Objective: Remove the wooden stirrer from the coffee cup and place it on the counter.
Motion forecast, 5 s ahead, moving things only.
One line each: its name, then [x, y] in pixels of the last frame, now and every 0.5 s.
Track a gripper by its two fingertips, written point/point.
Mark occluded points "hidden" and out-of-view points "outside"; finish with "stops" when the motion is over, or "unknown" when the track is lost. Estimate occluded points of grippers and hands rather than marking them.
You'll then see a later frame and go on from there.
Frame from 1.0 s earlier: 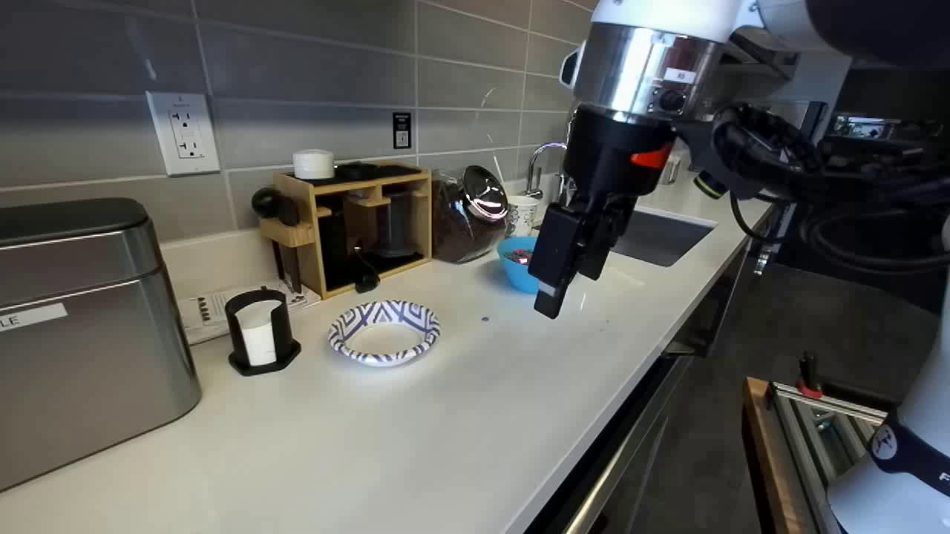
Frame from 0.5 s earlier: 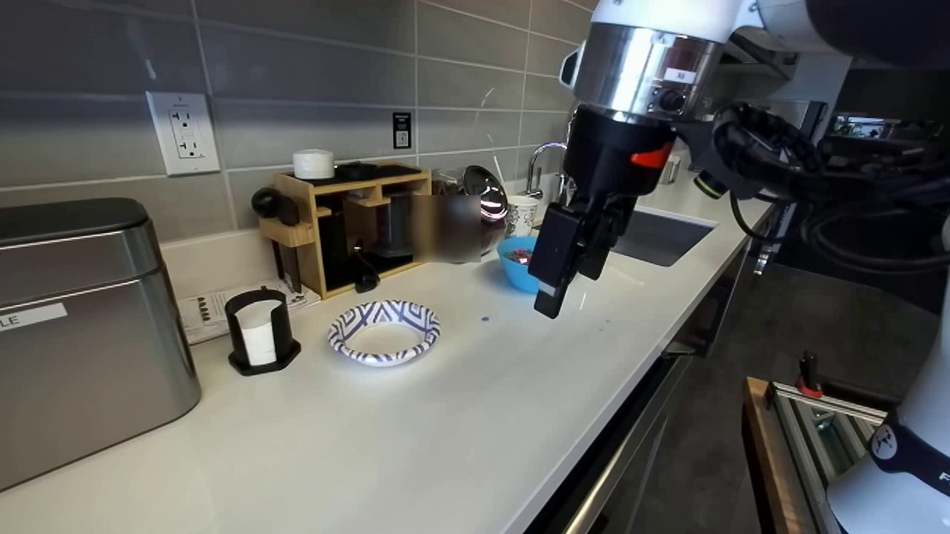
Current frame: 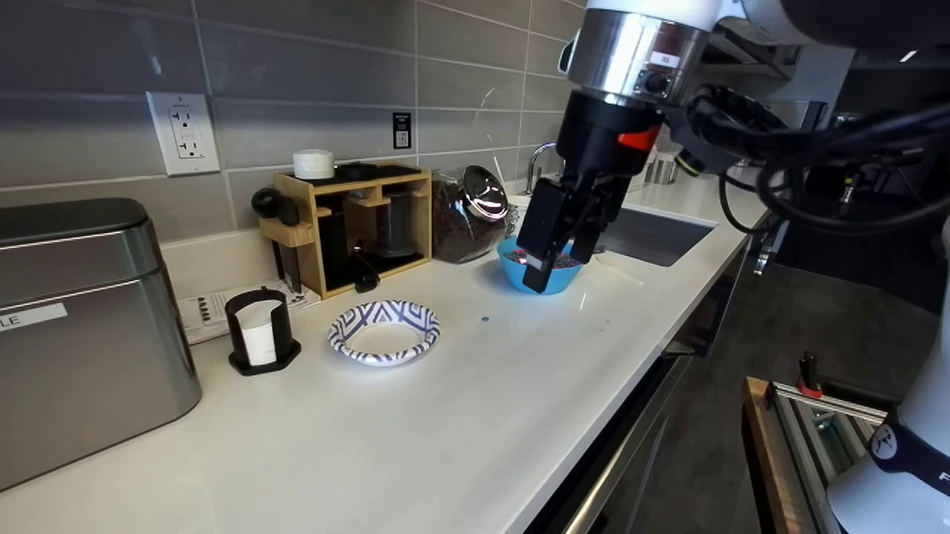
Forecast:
gripper: [575, 258]/[534, 284] [572, 207]/[534, 212] [580, 167]/[542, 169] [585, 165]/[547, 168] [585, 152]/[556, 161] [558, 148]/[533, 158] [547, 151]/[522, 161] [539, 156]/[514, 162] [531, 157]/[508, 161] [519, 167]/[499, 171] [511, 179]/[494, 183]

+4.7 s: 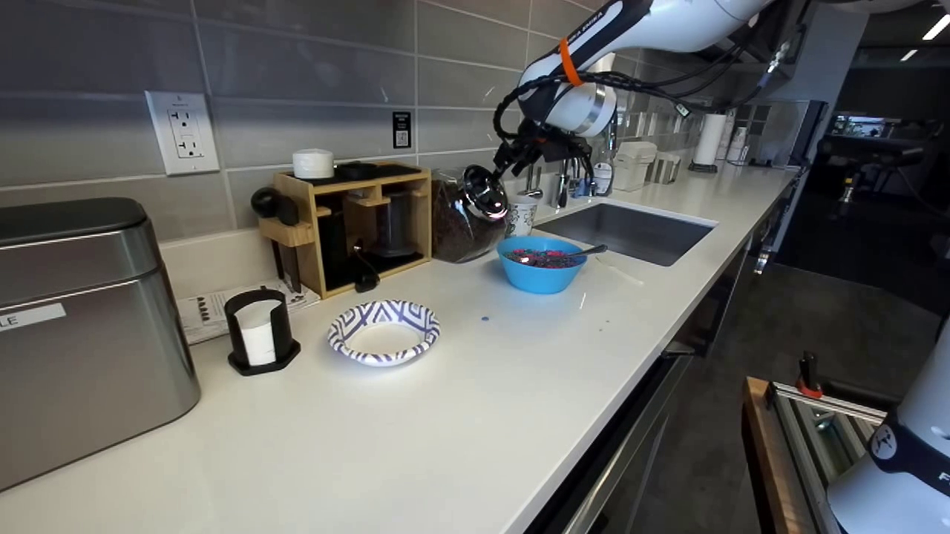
wooden stirrer: [506, 191] [506, 191] [506, 191] [506, 191] [507, 189] [509, 173] [524, 154] [569, 152] [589, 176] [596, 204] [598, 231]
gripper: [514, 174]/[497, 177] [507, 181]/[494, 184] [503, 182]/[495, 184] [498, 183]/[497, 183] [498, 171]/[497, 171] [501, 150]/[500, 150] [508, 118]/[507, 118] [564, 125]/[563, 126] [572, 156]/[571, 157] [579, 188]/[579, 189] [582, 221]/[582, 221]

